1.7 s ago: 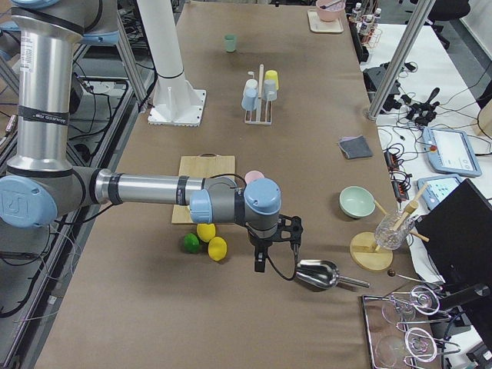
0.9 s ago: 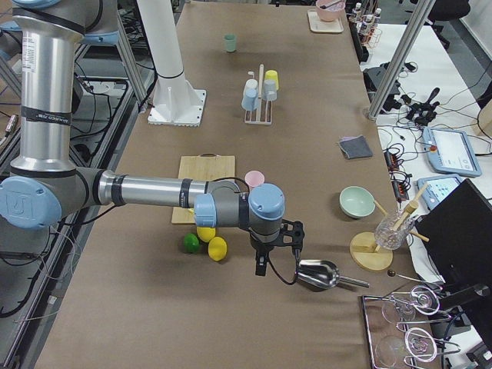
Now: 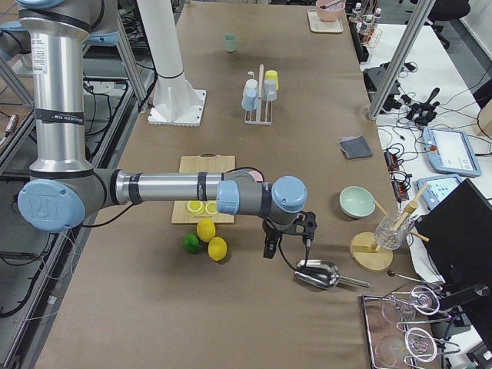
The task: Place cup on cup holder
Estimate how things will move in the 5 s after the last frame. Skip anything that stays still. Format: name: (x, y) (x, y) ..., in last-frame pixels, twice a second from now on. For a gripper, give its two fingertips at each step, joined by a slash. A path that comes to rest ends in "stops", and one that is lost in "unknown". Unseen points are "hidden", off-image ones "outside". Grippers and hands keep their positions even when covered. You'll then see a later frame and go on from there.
robot's left gripper: outside/(289, 6) (303, 7)/(303, 15) (310, 10)/(312, 18) (308, 14)/(310, 23) (298, 25)/(300, 34) (286, 30)/(287, 41) (272, 29)/(273, 41) (262, 34)/(261, 45) (256, 35)/(253, 46) (249, 37)/(245, 47) (243, 39)/(239, 48)
robot's right gripper: (272, 226)/(268, 252) (292, 191)/(291, 213) (295, 177)/(295, 197) (291, 173)/(292, 192) (289, 180)/(290, 199) (282, 182)/(281, 200) (277, 176)/(276, 193) (271, 173)/(270, 189) (268, 174)/(268, 191) (266, 175)/(266, 192) (263, 176)/(263, 193)

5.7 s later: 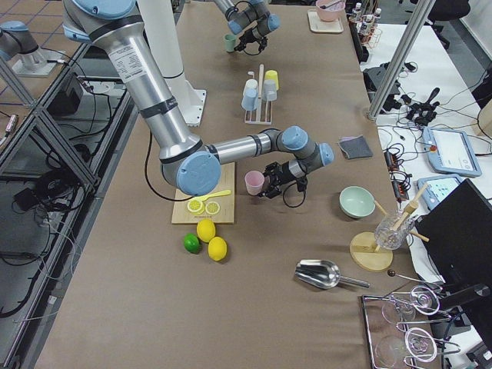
pink cup: (254, 182) (254, 183) (253, 183) (254, 184) (259, 183) (273, 186) (286, 189) (294, 191) hidden hidden hidden
green cup: (230, 43) (230, 43) (230, 43) (230, 43) (230, 43) (229, 43) (229, 43) (231, 41) (236, 39) (244, 37) (260, 31)
robot's left gripper: (240, 40)/(235, 50) (239, 40)/(234, 50) (236, 40)/(231, 50) (235, 40)/(229, 49) (234, 40)/(228, 49) (232, 41)/(227, 50) (231, 42)/(226, 49) (231, 42)/(227, 49) (235, 40)/(231, 47) (245, 39)/(242, 45) (262, 33)/(260, 40)
robot's right gripper: (258, 179)/(258, 195) (255, 179)/(255, 196) (253, 181)/(252, 196) (252, 182)/(251, 195) (257, 182)/(256, 194) (272, 184)/(272, 198) (291, 189)/(292, 205) (294, 183)/(296, 200) (295, 170)/(298, 187) (291, 158)/(296, 174) (289, 144)/(296, 156)

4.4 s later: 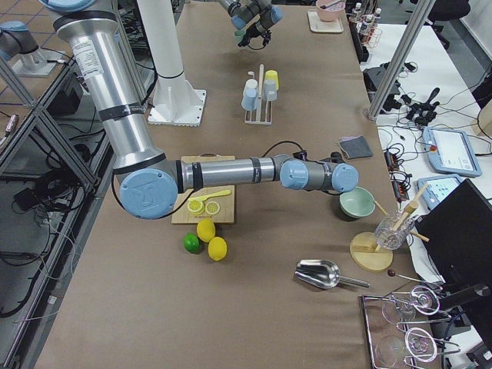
pink cup: hidden hidden (289, 125) (292, 106) (293, 87) (290, 77) (286, 74) (281, 70) (279, 73) (276, 76) (274, 79)
green cup: (241, 38) (257, 32) (273, 26) (290, 20) (307, 13) (317, 9) (316, 10) (315, 11) (301, 22) (285, 35) (270, 48)
robot's left gripper: (243, 39)/(240, 46) (259, 35)/(257, 41) (276, 28)/(275, 35) (292, 24)/(293, 31) (312, 18)/(313, 23) (328, 7)/(330, 9) (332, 1)/(332, 1) (324, 9)/(322, 7) (310, 23)/(306, 21) (293, 38)/(289, 37) (277, 49)/(273, 48)
robot's right gripper: (292, 161)/(296, 176) (289, 147)/(296, 160) (285, 125)/(295, 132) (285, 99)/(296, 103) (287, 80)/(299, 81) (283, 72)/(295, 71) (277, 68)/(289, 66) (274, 67)/(286, 65) (273, 71)/(286, 68) (270, 74)/(283, 71) (268, 77)/(280, 75)

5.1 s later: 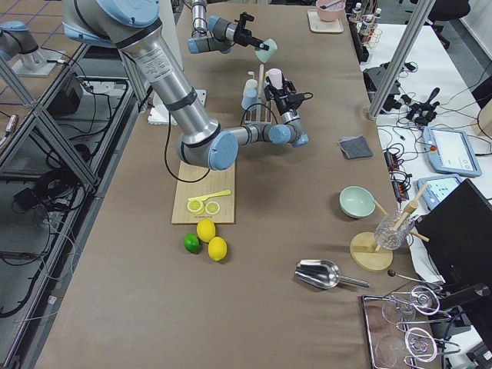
pink cup: (274, 80) (272, 81) (270, 82) (269, 89) (269, 99) stops
green cup: (266, 51) (259, 55) (258, 58) (259, 60) (259, 61) (259, 62) (259, 62) (257, 64) (255, 69) (253, 74) (251, 78)
robot's left gripper: (274, 51)/(270, 50) (266, 56)/(262, 56) (266, 59)/(262, 59) (266, 60)/(262, 61) (267, 61)/(263, 61) (267, 62)/(263, 62) (267, 62)/(263, 63) (267, 60)/(264, 61) (266, 60)/(262, 62) (270, 57)/(266, 58) (290, 48)/(285, 50)
robot's right gripper: (267, 77)/(280, 75) (264, 78)/(277, 76) (263, 80)/(275, 78) (262, 80)/(274, 77) (264, 81)/(281, 78) (272, 80)/(290, 77) (272, 83)/(289, 83) (265, 91)/(281, 98) (266, 106)/(279, 118) (271, 116)/(281, 132) (277, 113)/(279, 131)

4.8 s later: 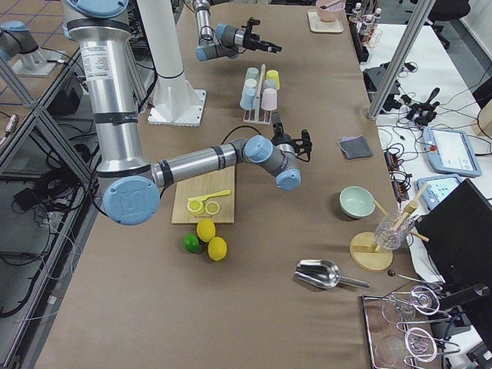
robot's left gripper: (283, 51)/(278, 52) (302, 44)/(298, 47) (310, 41)/(306, 46) (312, 43)/(308, 50) (311, 40)/(308, 47) (306, 37)/(304, 45) (302, 25)/(299, 32) (297, 14)/(294, 21) (294, 6)/(291, 14) (288, 2)/(287, 9) outside/(282, 8)
robot's right gripper: (275, 114)/(280, 131) (281, 112)/(277, 130) (284, 113)/(276, 133) (276, 129)/(269, 151) (271, 142)/(264, 164) (266, 152)/(260, 174) (256, 169)/(252, 192) (252, 182)/(249, 205) (249, 213)/(252, 235) (258, 224)/(266, 245) (259, 217)/(265, 239)

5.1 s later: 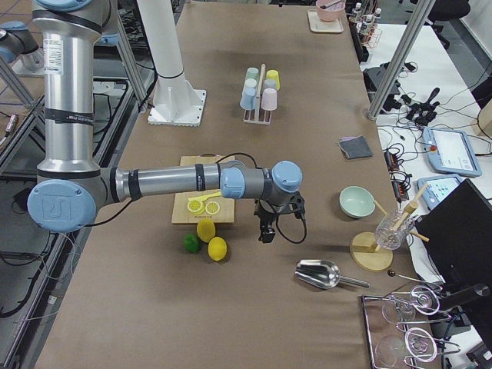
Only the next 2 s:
robot's left gripper: outside/(281, 8) (274, 1)/(274, 8) stops
robot's right gripper: (256, 216)/(261, 239) (247, 222)/(248, 247) (240, 229)/(237, 254) (238, 243)/(236, 269) (247, 250)/(246, 276)

